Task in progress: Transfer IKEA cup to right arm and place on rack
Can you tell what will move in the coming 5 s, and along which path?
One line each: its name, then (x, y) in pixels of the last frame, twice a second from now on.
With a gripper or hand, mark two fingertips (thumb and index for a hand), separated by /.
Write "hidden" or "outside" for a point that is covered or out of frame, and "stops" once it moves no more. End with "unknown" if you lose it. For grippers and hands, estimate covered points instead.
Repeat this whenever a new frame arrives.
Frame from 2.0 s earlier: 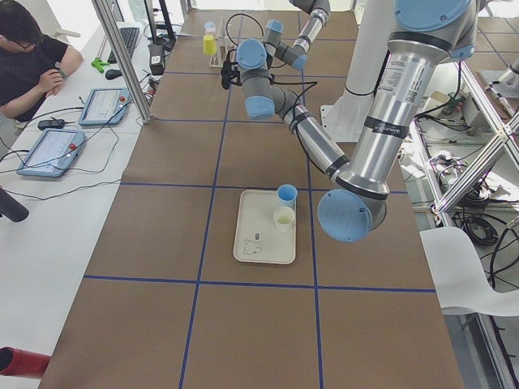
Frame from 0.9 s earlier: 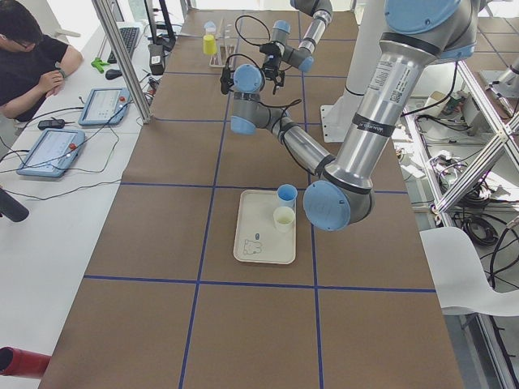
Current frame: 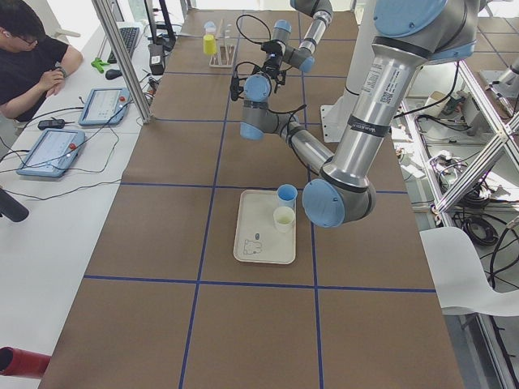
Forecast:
grey cup: hidden hidden hidden hidden hidden hidden (242, 74) (239, 63) (238, 40) (236, 18) (234, 13)
hand on the left: (59, 70)/(64, 75) (59, 70)/(64, 74) (58, 70)/(63, 74) (58, 70)/(63, 74) (57, 69)/(63, 74) (55, 68)/(62, 73) (52, 67)/(62, 73) (50, 65)/(62, 72) (53, 66)/(62, 72) stops
robot's left gripper: (261, 92)/(261, 91) (264, 94)/(264, 94) (264, 95)/(264, 94) (264, 95)/(264, 94) (263, 95)/(263, 93) (256, 105)/(257, 85) (242, 122)/(242, 100) (229, 156)/(235, 134) (216, 198)/(228, 177) (214, 208)/(228, 187) (214, 208)/(228, 187)
robot's right gripper: (275, 92)/(256, 88) (274, 91)/(255, 88) (273, 91)/(255, 88) (271, 91)/(257, 88) (271, 91)/(257, 88) (266, 90)/(253, 87) (253, 85)/(241, 81) (246, 67)/(234, 60) (240, 39)/(228, 35) (238, 14)/(229, 13) outside/(229, 1)

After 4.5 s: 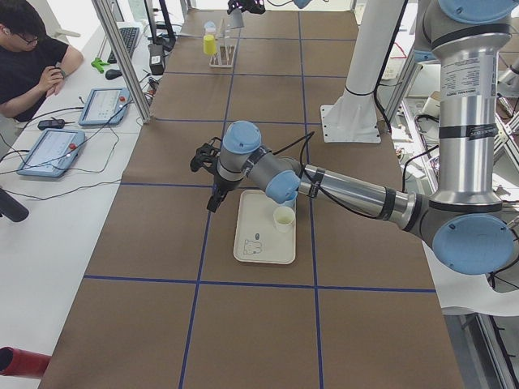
grey cup: (236, 18) (234, 13) (232, 8) (230, 11) (229, 19) (228, 24) (227, 26) (227, 28) (226, 31) (226, 35) (225, 36)
robot's right gripper: (238, 14)/(229, 13) outside/(229, 1) outside (234, 2)/(225, 2) (231, 12)/(223, 13) (230, 14)/(222, 16) (231, 15)/(222, 17) (230, 17)/(222, 19) (229, 20)/(221, 22) (228, 24)/(220, 26) (227, 26)/(219, 29)

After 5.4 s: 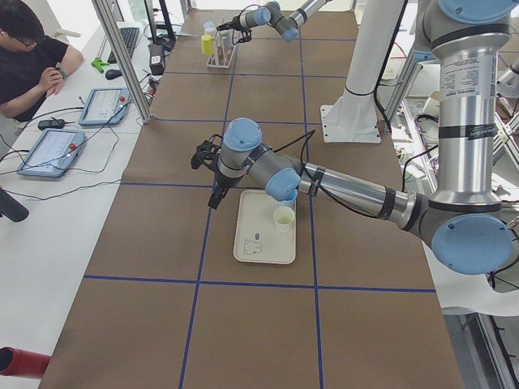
robot's left gripper: (215, 205)/(228, 184) (215, 205)/(228, 184) (216, 208)/(227, 186) (232, 208)/(239, 186) (257, 208)/(262, 188) (266, 224)/(272, 204) (273, 232)/(279, 212) (279, 235)/(284, 217) (283, 228)/(284, 224) stops
robot's right gripper: (227, 26)/(218, 28) (227, 24)/(217, 25) (233, 38)/(221, 31) (242, 50)/(229, 39) (245, 56)/(234, 45) (246, 58)/(235, 48) stops

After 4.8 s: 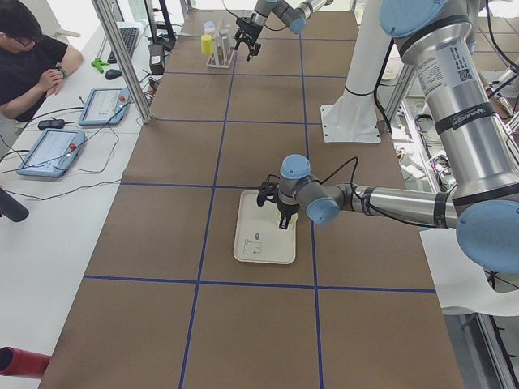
pale cream cup: (285, 219) (275, 208) (265, 197) hidden hidden hidden hidden hidden hidden hidden hidden
robot's left gripper: (284, 225)/(285, 225) (280, 225)/(280, 224) (262, 208)/(262, 207) (253, 150)/(253, 149) (257, 106)/(257, 106) (264, 87)/(264, 86) (266, 80)/(266, 79) (268, 81)/(268, 81) (268, 84)/(268, 84) stops
robot's right gripper: (247, 60)/(236, 50) (250, 64)/(238, 54) (253, 72)/(241, 64) (259, 83)/(245, 76) (264, 86)/(249, 81) (272, 87)/(255, 83) (278, 88)/(260, 85) stops

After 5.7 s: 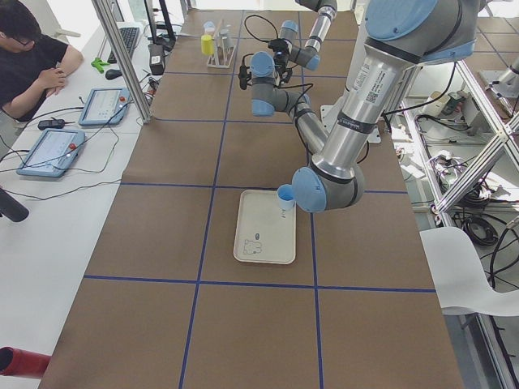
pale cream cup: hidden hidden hidden hidden hidden (238, 53) (232, 36) (226, 19) (225, 20) (225, 25) (226, 29)
robot's left gripper: (270, 87)/(270, 87) (270, 90)/(270, 82) (263, 98)/(263, 77) (253, 112)/(253, 92) (245, 132)/(249, 113) (235, 158)/(244, 140) stops
robot's right gripper: (279, 88)/(265, 86) (278, 89)/(266, 87) (275, 89)/(263, 87) (260, 89)/(249, 84) (248, 78)/(238, 72) (240, 53)/(230, 47) (227, 28)/(219, 25) (225, 10)/(218, 12) (226, 8)/(219, 11) (228, 13)/(221, 16) (228, 19)/(221, 22)

